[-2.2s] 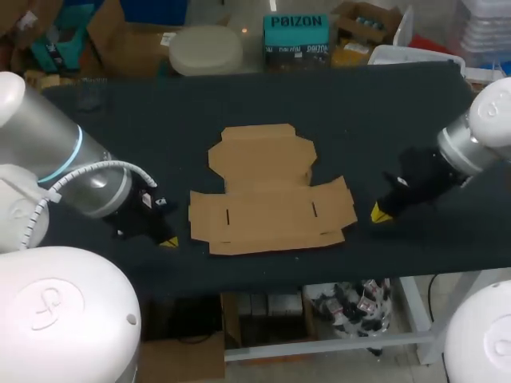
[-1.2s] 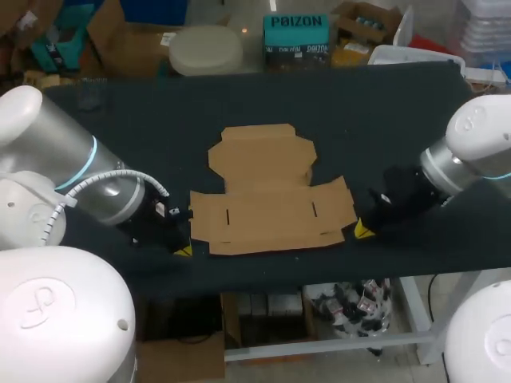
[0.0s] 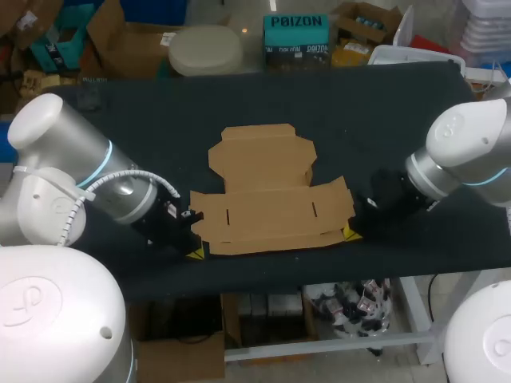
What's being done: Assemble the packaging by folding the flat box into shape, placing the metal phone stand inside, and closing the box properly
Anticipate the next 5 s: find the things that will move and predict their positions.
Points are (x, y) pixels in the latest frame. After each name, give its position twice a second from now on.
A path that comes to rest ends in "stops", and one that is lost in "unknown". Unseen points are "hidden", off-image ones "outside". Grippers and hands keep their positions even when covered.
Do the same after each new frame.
robot's left gripper: (197, 252) (199, 251) (201, 250) (205, 248) (207, 246) (211, 245) (214, 244) (221, 243) (228, 241) (233, 243) (236, 243)
robot's right gripper: (350, 236) (346, 235) (345, 234) (343, 232) (342, 231) (342, 232) (338, 231) (335, 230) (331, 229) (326, 233) (325, 236)

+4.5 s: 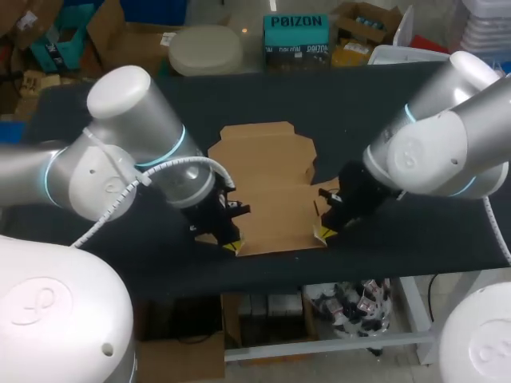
robot's left gripper: (233, 243) (236, 243) (240, 244) (242, 249) (242, 249) (230, 230) (211, 210) (194, 191) (176, 175) (179, 173) (183, 158)
robot's right gripper: (326, 233) (325, 236) (323, 237) (322, 238) (321, 238) (337, 222) (358, 198) (369, 177) (372, 167) (371, 164) (350, 154)

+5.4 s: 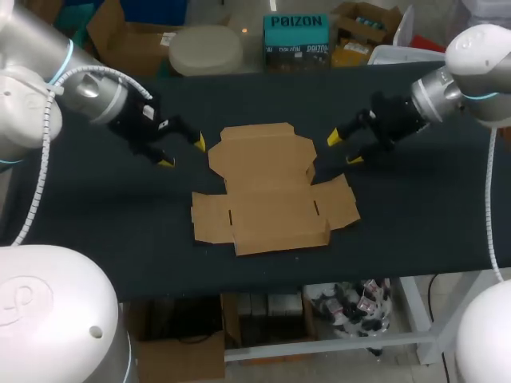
robot's right gripper: (344, 151) (342, 148) (328, 148) (319, 147) (314, 149) (314, 149) (308, 152) (303, 153) (302, 152) (304, 146) (306, 147)

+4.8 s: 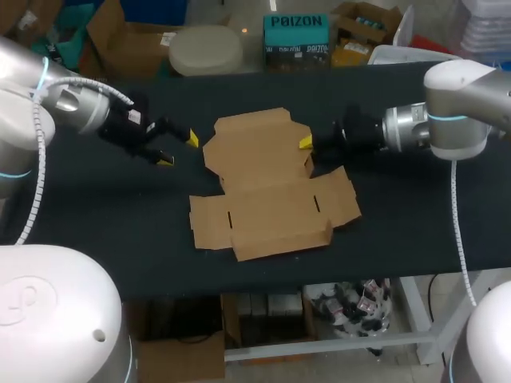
brown cardboard box: (271, 188) (271, 178) (273, 173) (275, 168) (273, 168) (270, 166) (267, 162) (264, 159) (263, 156) (262, 155) (260, 151)
robot's left gripper: (179, 150) (179, 144) (185, 132) (199, 120) (200, 120) (216, 117) (223, 115) (228, 116) stops
robot's right gripper: (306, 147) (308, 137) (313, 132) (317, 128) (317, 127) (312, 123) (309, 119) (306, 116) (306, 115) (307, 115) (311, 114)

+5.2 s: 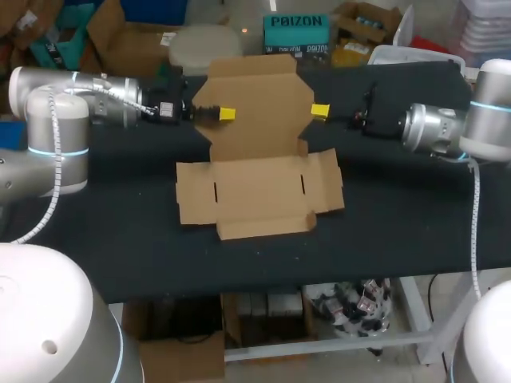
brown cardboard box: (259, 149) (263, 139) (269, 130) (274, 125) (275, 124) (281, 120) (284, 119) (285, 116) (285, 114) (283, 115) (280, 116)
robot's left gripper: (228, 112) (232, 101) (238, 92) (246, 86) (246, 87) (251, 82) (255, 83) (256, 78) (255, 76) (251, 77) (248, 79)
robot's right gripper: (317, 112) (341, 113) (362, 126) (369, 152) (367, 152) (369, 173) (370, 189) (365, 196) (360, 200) (352, 206) (342, 208)

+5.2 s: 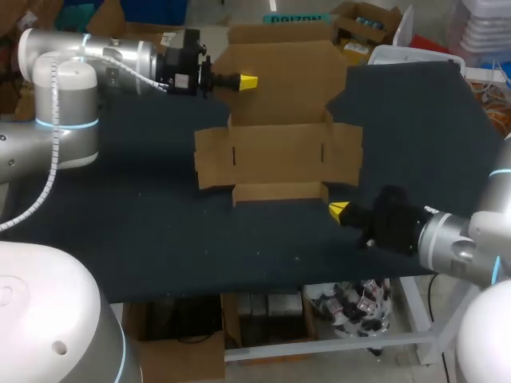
robot's left gripper: (250, 79) (251, 85) (247, 88) (247, 88) (247, 88) (247, 88) (247, 88) (247, 88) (247, 89) (248, 92) (249, 103)
robot's right gripper: (338, 208) (321, 208) (312, 207) (310, 201) (293, 201) (285, 194) (282, 191) stops

